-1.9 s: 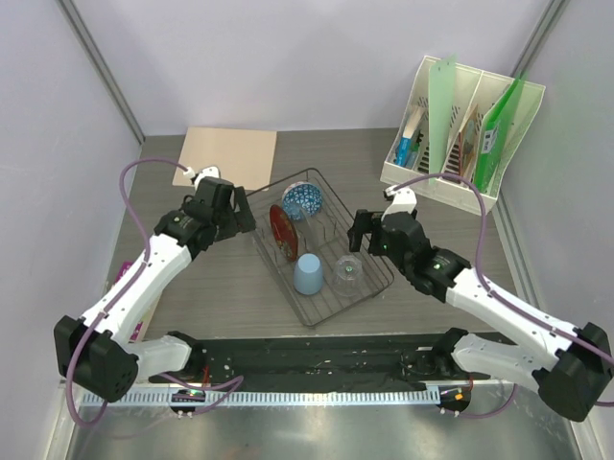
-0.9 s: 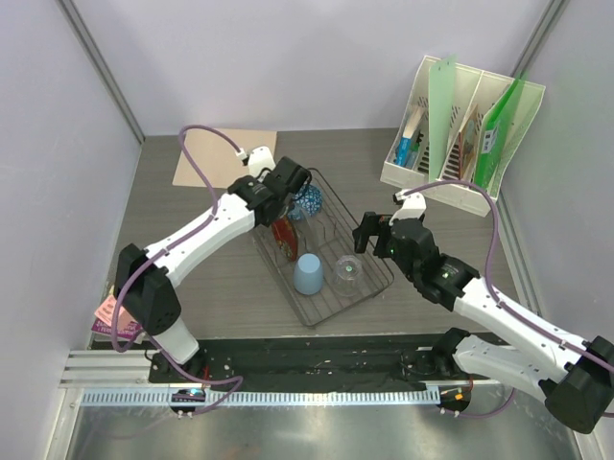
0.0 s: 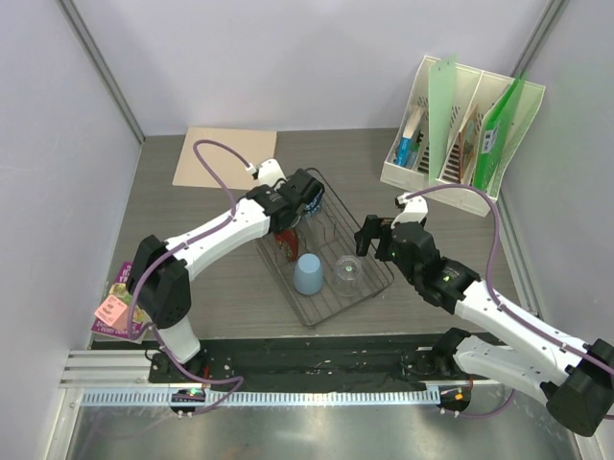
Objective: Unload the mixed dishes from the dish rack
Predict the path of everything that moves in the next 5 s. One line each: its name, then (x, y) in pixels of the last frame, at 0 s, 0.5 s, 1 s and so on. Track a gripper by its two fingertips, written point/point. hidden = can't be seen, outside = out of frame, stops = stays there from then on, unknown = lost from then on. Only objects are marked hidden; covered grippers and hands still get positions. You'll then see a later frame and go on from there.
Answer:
red floral plate: (284, 232) (283, 232) (279, 237) (276, 233) (264, 216) (226, 198) (176, 201) (176, 213) (170, 226) stops
clear drinking glass: (348, 275) (346, 276) (336, 284) (331, 287) stops
light blue cup: (308, 274) (306, 275) (297, 278) stops
wire dish rack: (319, 246) (316, 247) (308, 251) stops
robot's left gripper: (286, 215)/(287, 214) (288, 214)/(289, 214) (282, 217)/(283, 217) (275, 214)/(276, 214) (269, 199)/(269, 199) (223, 165)/(224, 164) (183, 180)/(184, 180) (186, 197)/(187, 196) (180, 211)/(180, 211) (177, 209)/(194, 205) (188, 167)/(214, 148)
robot's right gripper: (357, 234)/(390, 234) (357, 235)/(390, 235) (357, 236)/(390, 237) (358, 237)/(391, 238) (358, 237)/(391, 238) (360, 235)/(392, 236) (361, 240)/(393, 241) (363, 244)/(395, 246) (360, 247)/(392, 249) stops

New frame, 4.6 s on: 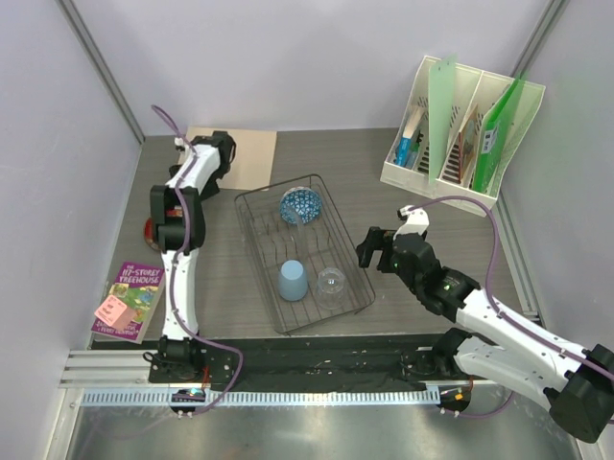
clear glass plate: (300, 231) (300, 231) (300, 231) (300, 231) (303, 227) (301, 215) hidden (174, 200) (172, 215) hidden (172, 224)
robot's left gripper: (176, 206)/(197, 200) (210, 165)/(236, 148) (276, 216)/(302, 207) (295, 223)/(303, 219) (307, 220)/(309, 219) (308, 201)/(310, 200) (221, 158)/(223, 157) (186, 193)/(187, 192) (178, 209)/(180, 208) (181, 214)/(186, 213) (167, 206)/(189, 199)

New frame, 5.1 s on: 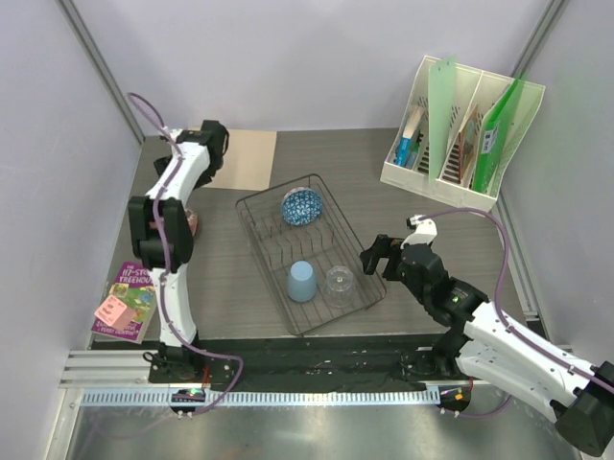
blue patterned bowl: (302, 206) (302, 206) (302, 206) (302, 206) (304, 205) (307, 203) (302, 204) (301, 201) (315, 190) (320, 170) (318, 191)
robot's left gripper: (164, 199)/(187, 189) (212, 194)/(239, 179) (267, 192)/(288, 192) (287, 183)/(304, 193) (293, 192)/(297, 194) (294, 196)/(294, 196) (280, 198)/(281, 198) (280, 189)/(280, 190) (300, 188)/(300, 188) (296, 162)/(296, 162) (294, 187)/(294, 186)
robot's right gripper: (362, 254)/(393, 256) (355, 243)/(387, 244) (352, 236)/(384, 237) (357, 239)/(389, 240) (357, 240)/(389, 241) (357, 240)/(389, 242) (357, 240)/(389, 243) (357, 240)/(389, 243) (357, 241)/(389, 244) (363, 229)/(396, 234) (362, 194)/(398, 200)

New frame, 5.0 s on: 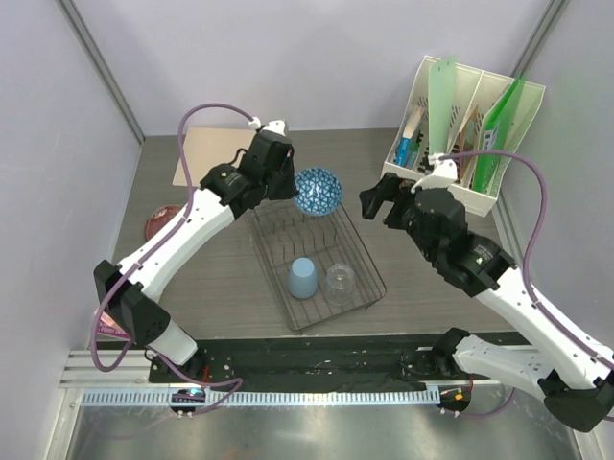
blue patterned bowl: (318, 192) (319, 202) (321, 208) (362, 205) (424, 215) (429, 244) (438, 245) stops
robot's left gripper: (294, 187)/(294, 187) (298, 200)/(298, 200) (296, 204)/(297, 204) (266, 196)/(302, 189) (237, 208)/(270, 191) (232, 234)/(265, 216) (232, 237)/(264, 220) (234, 236)/(267, 222) (236, 232)/(271, 221) (235, 241)/(269, 232) (232, 245)/(266, 236)
robot's right gripper: (362, 194)/(398, 200) (337, 194)/(372, 197) (333, 207)/(338, 207) (377, 197)/(379, 198) (439, 236)/(441, 238) (444, 259)/(445, 261) (447, 251)/(457, 266) (436, 232)/(456, 260) (395, 218)/(420, 233) (342, 264)/(372, 254) (329, 281)/(359, 265)

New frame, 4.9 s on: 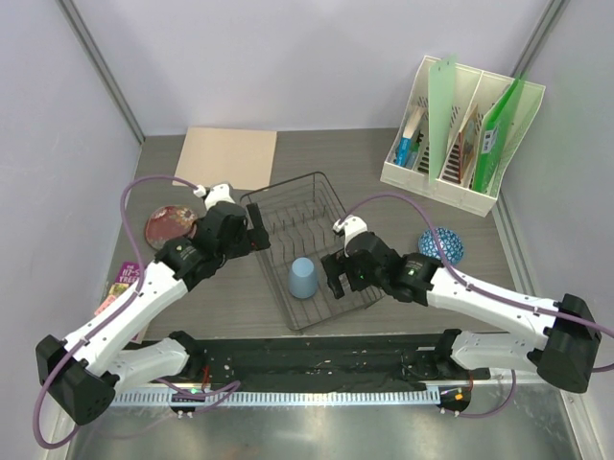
clear drinking glass: (340, 284) (340, 284) (342, 282) (348, 232) (317, 225) (305, 223) (287, 217) hidden (178, 212) (172, 228) (173, 227)
robot's left gripper: (232, 243)/(266, 234) (232, 247)/(266, 239) (232, 248)/(266, 240) (248, 238)/(278, 231) (292, 225)/(304, 227) (305, 227)/(305, 228) (283, 210)/(285, 210) (197, 172)/(199, 171) (187, 204)/(188, 203) (180, 222)/(182, 221) (184, 219)/(186, 217)
robot's right gripper: (330, 282)/(360, 265) (326, 281)/(353, 266) (331, 277)/(353, 265) (347, 226)/(370, 221) (321, 218)/(337, 216) (313, 215)/(324, 213) (339, 211)/(367, 216) (361, 216)/(392, 223) (357, 229)/(389, 234) (353, 232)/(385, 237) (351, 234)/(383, 238)

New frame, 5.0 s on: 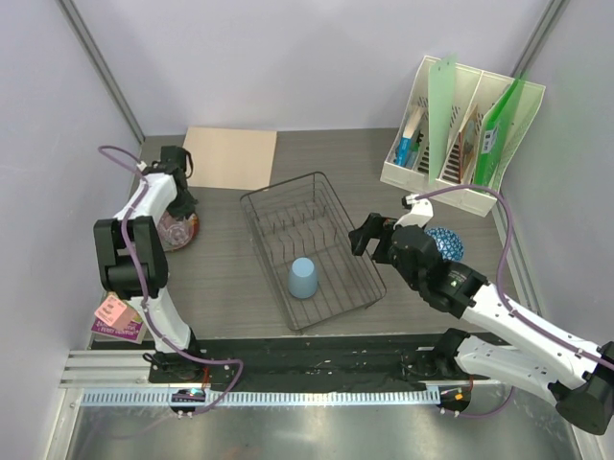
light blue cup: (303, 278) (303, 278) (303, 278) (303, 278) (303, 277) (305, 256) (331, 225) (321, 217) (316, 213) (317, 201) (354, 207)
robot's left gripper: (183, 220)/(186, 218) (176, 220)/(193, 208) (181, 183)/(204, 166) (202, 214)/(227, 200) (204, 224)/(229, 210) (204, 224)/(230, 210) (242, 223)/(261, 213) (290, 213)/(298, 211) (310, 219)/(310, 219) (320, 203)/(321, 203) (394, 202)/(395, 202)
robot's right gripper: (351, 233)/(383, 237) (351, 236)/(383, 240) (335, 246)/(366, 242) (293, 277)/(322, 259) (294, 283)/(317, 269) (297, 268)/(319, 255) (337, 221)/(355, 217) (318, 220)/(327, 216) (318, 218)/(327, 215) (374, 203)/(403, 209) (439, 202)/(468, 217)

